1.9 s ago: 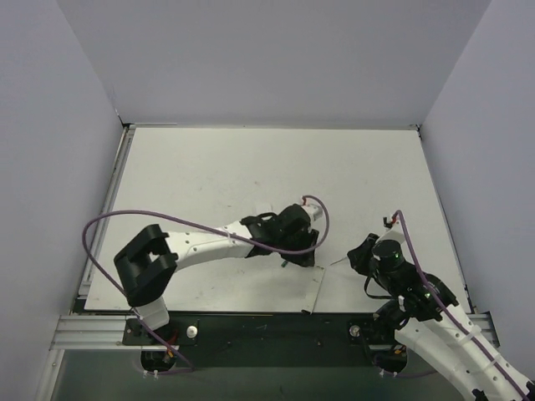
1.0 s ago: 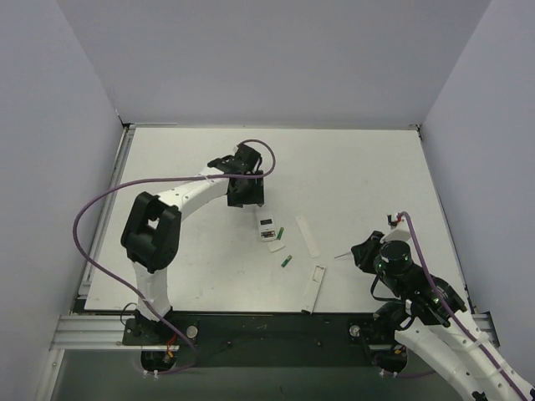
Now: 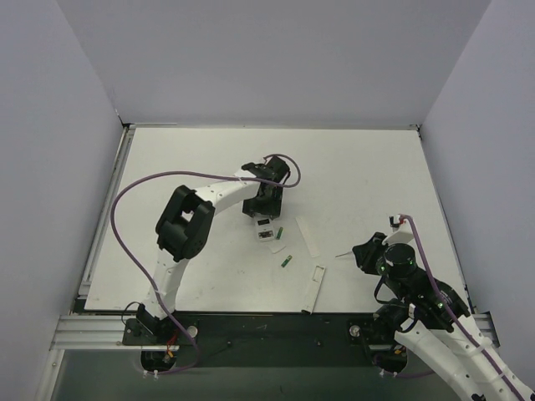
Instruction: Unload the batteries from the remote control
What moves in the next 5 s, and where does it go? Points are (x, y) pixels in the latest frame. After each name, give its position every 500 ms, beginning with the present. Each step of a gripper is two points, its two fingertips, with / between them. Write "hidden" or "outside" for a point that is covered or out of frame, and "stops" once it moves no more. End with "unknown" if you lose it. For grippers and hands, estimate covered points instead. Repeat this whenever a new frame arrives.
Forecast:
white remote control: (264, 221) (234, 240) (231, 257) (231, 257) (231, 257) (232, 258) (234, 259) stops
thin screwdriver: (354, 251) (352, 253) (350, 255) (346, 256) (342, 257) (338, 257) (336, 256) (334, 256) (324, 254) (294, 246) (266, 238)
green battery: (280, 233) (273, 231) stops
black battery: (266, 234) (238, 252) (239, 267) (239, 267) (239, 267) (239, 269) (239, 271) (242, 268) (252, 261) stops
black battery: (267, 236) (239, 255) (242, 270) (242, 270) (242, 270) (241, 271) (240, 273) (243, 271) (254, 263) stops
robot's left gripper: (252, 216)/(270, 218) (224, 238)/(241, 235) (220, 259)/(240, 246) (209, 226)/(229, 218) (196, 232)/(207, 230) (205, 245)/(212, 243) (217, 263)/(224, 262) (225, 282)/(232, 281) (253, 271)/(259, 270) (212, 234)/(218, 230) (214, 252)/(220, 249)
robot's right gripper: (354, 248)/(358, 249) (352, 250)/(356, 250) (350, 252)/(354, 252) (344, 253)/(348, 253) (341, 253)/(345, 253) (340, 252)/(344, 252) (337, 251)/(341, 252) (334, 252)/(338, 252) (331, 251)/(335, 252) (291, 244)/(295, 243) (259, 236)/(263, 235)

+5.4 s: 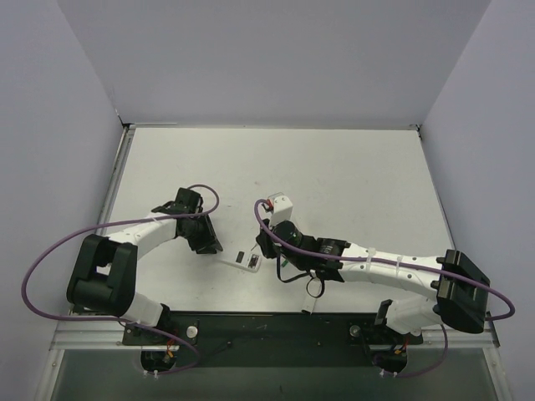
thin screwdriver: (263, 239) (266, 246) (263, 249) (262, 251) (271, 253) (278, 255) (281, 257) (283, 259) (286, 257) stops
black battery: (255, 261) (256, 261) (257, 261) (258, 261) (259, 261) (259, 262) (260, 262) (262, 263) stops
robot's left gripper: (216, 251)/(221, 249) (217, 252)/(222, 249) (218, 253)/(223, 250) (219, 254)/(223, 251) (219, 254)/(224, 251) (220, 253)/(225, 250) (221, 252)/(226, 250) (224, 251)/(228, 249) stops
robot's right gripper: (258, 238)/(262, 237) (263, 243)/(267, 242) (260, 244)/(265, 242) (258, 247)/(262, 246) (266, 249)/(270, 249) (274, 252)/(277, 253) (279, 255)/(282, 256) (283, 256)/(286, 257) (285, 255)/(288, 256) (287, 251)/(290, 252) (287, 250)/(290, 251)

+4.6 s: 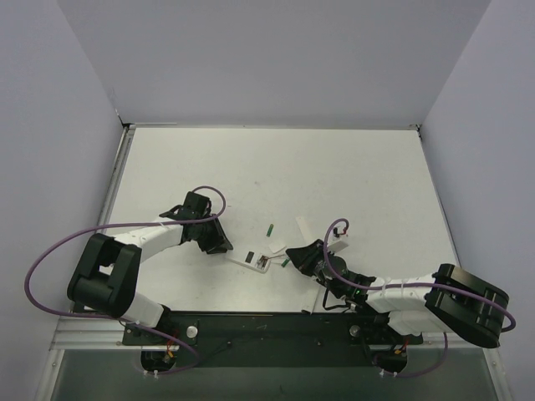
thin screwdriver: (287, 254) (287, 253) (287, 252) (286, 248) (278, 238) (281, 239) (280, 233) (273, 237) stops
black battery: (262, 261) (262, 260) (262, 253) (268, 242) stops
black battery: (265, 263) (266, 263) (267, 262) (268, 262) (268, 261) (267, 254) (266, 250) stops
robot's left gripper: (227, 251)/(232, 248) (228, 251)/(233, 248) (229, 251)/(233, 248) (230, 251)/(234, 248) (229, 251)/(234, 248) (214, 258)/(222, 254) (233, 248)/(239, 245) (244, 259)/(249, 257) stops
robot's right gripper: (287, 250)/(290, 251) (287, 250)/(290, 251) (289, 249)/(291, 250) (290, 246)/(293, 247) (279, 232)/(283, 232) (279, 245)/(283, 244) (277, 228)/(281, 226) (269, 232)/(273, 230) stops

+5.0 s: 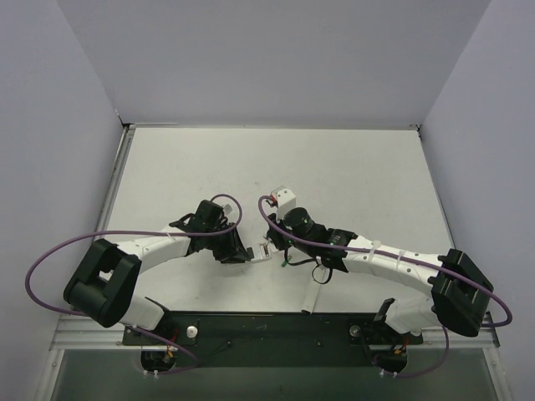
thin screwdriver: (272, 240) (273, 241) (278, 236) (281, 236) (282, 236) (282, 236) (281, 236) (280, 238) (278, 239) (275, 245) (271, 254)
black battery: (266, 250) (265, 249) (263, 249) (262, 250) (262, 250) (262, 250) (261, 250) (260, 250) (260, 252) (262, 265) (266, 285)
robot's right gripper: (269, 232)/(273, 230) (269, 235)/(273, 233) (278, 232)/(281, 231) (281, 233)/(283, 233) (282, 232)/(284, 233) (281, 232)/(284, 233) (281, 233)/(283, 233) (280, 234)/(283, 234) (280, 235)/(282, 235) (279, 237)/(282, 237) (279, 243)/(281, 243)

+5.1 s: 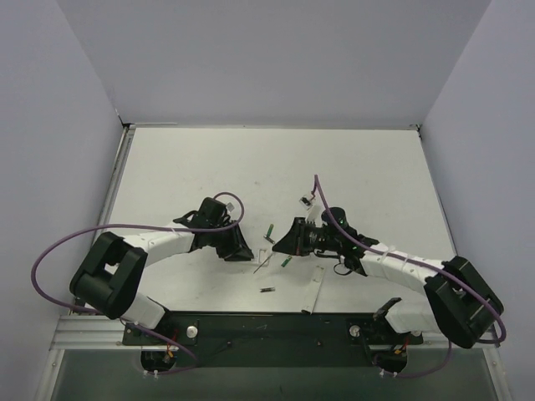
thin screwdriver: (270, 256) (281, 296) (282, 295) (281, 293) (279, 291) (273, 286) (273, 290) (273, 294) (273, 294) (273, 292) (283, 276)
black battery: (267, 290) (269, 304) (269, 307) (269, 307) (268, 307) (269, 308) (269, 308) (269, 309) (267, 304) (265, 298) (260, 282)
robot's left gripper: (247, 258)/(252, 256) (248, 257)/(253, 254) (246, 256)/(251, 253) (246, 256)/(251, 253) (242, 254)/(248, 251) (241, 244)/(247, 241) (236, 240)/(242, 238) (235, 241)/(241, 239) (235, 242)/(241, 239) (235, 244)/(241, 242) (232, 246)/(238, 244)
robot's right gripper: (273, 248)/(275, 248) (283, 287)/(286, 286) (281, 285)/(284, 283) (280, 284)/(283, 283) (275, 280)/(278, 279) (274, 275)/(277, 274) (272, 269)/(275, 268) (268, 290)/(271, 288) (270, 289)/(273, 287) (270, 283)/(273, 280) (281, 267)/(284, 266)

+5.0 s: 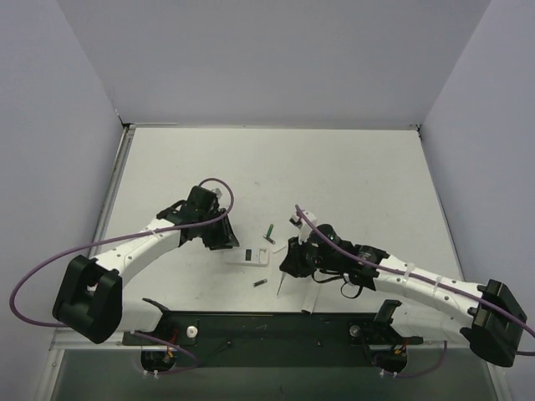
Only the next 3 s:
thin screwdriver: (283, 276) (312, 257) (341, 238) (341, 231) (339, 236) stops
black battery: (260, 282) (257, 276) (254, 270) stops
robot's left gripper: (231, 246)/(238, 244) (216, 233)/(239, 230) (213, 234)/(235, 235) (210, 229)/(232, 232) (209, 228)/(231, 232) (209, 220)/(230, 227) (208, 217)/(229, 224)
robot's right gripper: (281, 267)/(284, 265) (346, 220)/(350, 221) (348, 225)/(352, 227) (340, 222)/(344, 223) (331, 219)/(347, 223) (318, 220)/(351, 220) (333, 233)/(364, 234)

